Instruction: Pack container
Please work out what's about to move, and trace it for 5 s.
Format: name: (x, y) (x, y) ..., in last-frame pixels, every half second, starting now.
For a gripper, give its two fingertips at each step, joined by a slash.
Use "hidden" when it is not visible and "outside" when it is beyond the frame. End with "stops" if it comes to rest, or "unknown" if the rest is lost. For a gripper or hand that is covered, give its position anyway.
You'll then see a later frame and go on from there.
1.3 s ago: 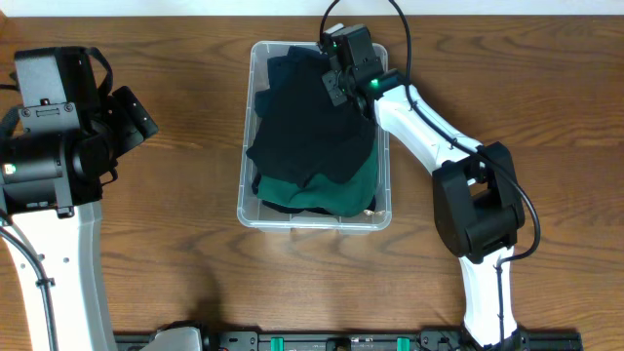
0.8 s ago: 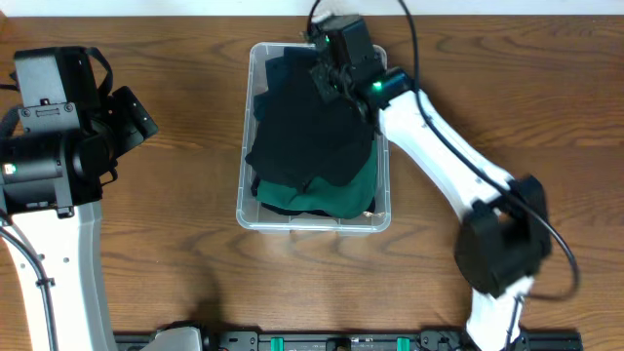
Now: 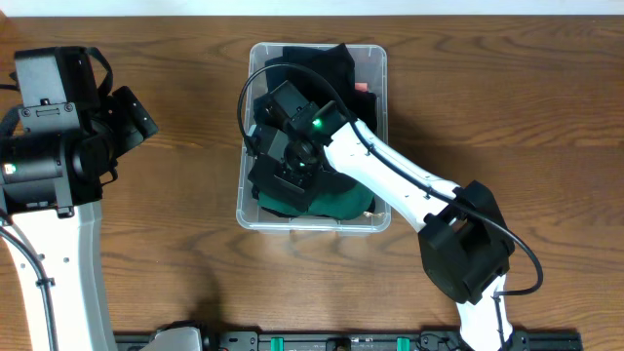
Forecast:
robot's right gripper: (284, 175)/(284, 175) (277, 121)/(277, 121) (323, 54)/(323, 54) (323, 84)/(323, 84) (380, 15)/outside (437, 75)/(507, 48) (447, 91)/(518, 68) (514, 90)/(593, 82) (534, 160)/(616, 162) (485, 207)/(545, 212) (471, 216)/(524, 224)

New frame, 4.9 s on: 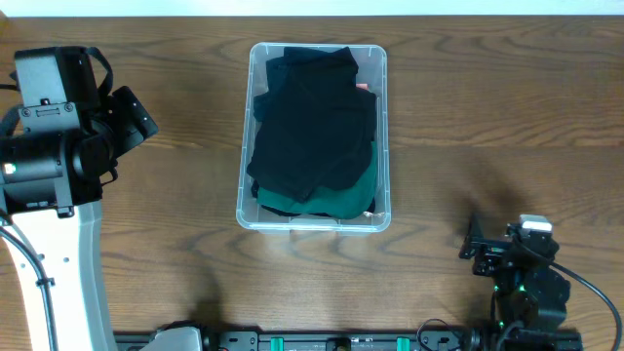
robot's left gripper: (72, 145)/(130, 113) (72, 145)/(130, 113) (72, 145)/(130, 113) (72, 145)/(130, 113) (70, 114)/(135, 93) (163, 189)/(218, 194) (190, 215)/(239, 222) stops

